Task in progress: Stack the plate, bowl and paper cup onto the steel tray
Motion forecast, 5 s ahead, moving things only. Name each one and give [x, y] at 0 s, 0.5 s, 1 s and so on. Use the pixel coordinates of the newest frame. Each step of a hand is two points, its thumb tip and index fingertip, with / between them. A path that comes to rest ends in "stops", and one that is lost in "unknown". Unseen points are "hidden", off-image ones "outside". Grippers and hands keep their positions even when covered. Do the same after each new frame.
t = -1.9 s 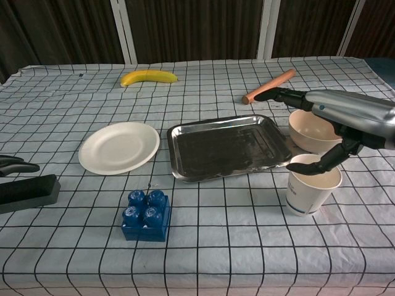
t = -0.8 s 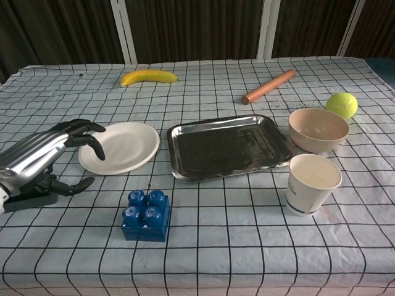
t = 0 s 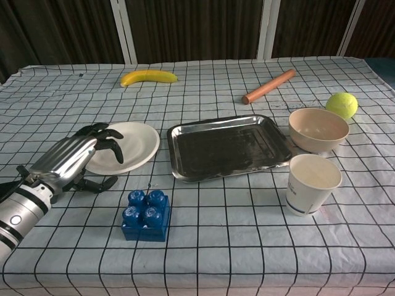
white paper plate: [119, 148] [120, 147] [119, 143] [135, 126] [168, 122] [205, 137] [210, 146] [207, 148] [204, 151] [208, 154] [208, 154]
left robot hand: [117, 178]/[122, 163] [122, 173]/[122, 166] [118, 163]/[114, 161] [131, 150]/[127, 147] [160, 147]/[156, 144] [196, 156]/[196, 145] [202, 160]/[208, 107] [184, 167]/[201, 117] [161, 162]/[182, 112] [120, 140]/[141, 90] outside

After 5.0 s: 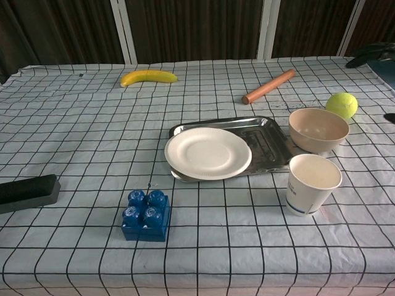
white paper plate: [208, 154] [208, 154] [208, 154] [214, 147] [217, 144] stops
beige bowl: [318, 130] [318, 130] [318, 130] [318, 130] [318, 130] [318, 130] [318, 130] [318, 130] [309, 99] [249, 113] [229, 123]
right robot hand: [384, 116]/[346, 66] [230, 130]/[199, 131] [207, 167]/[183, 174] [225, 163]/[202, 170] [251, 160]/[223, 137] [329, 133]/[301, 100] [349, 144]/[328, 121] [337, 147]/[333, 135] [313, 123]/[315, 109] [248, 135]/[250, 122] [235, 139]/[226, 118]

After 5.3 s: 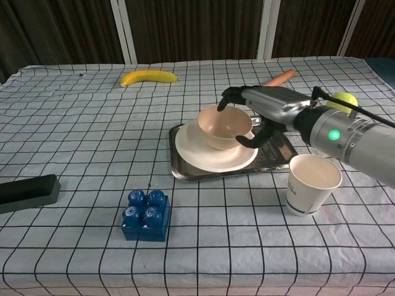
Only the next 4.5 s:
white paper cup: [312, 184] [312, 184] [312, 184] [312, 183] [308, 176] [272, 105] [236, 100] [218, 117] [226, 119] [226, 119]
right robot hand: [236, 138]/[219, 110] [311, 141]/[279, 103] [352, 190]/[319, 160] [333, 205]/[318, 184] [323, 183]/[317, 168] [283, 110]/[279, 92] [241, 104]/[239, 87] [225, 125]/[220, 109] [244, 122]/[226, 79] outside

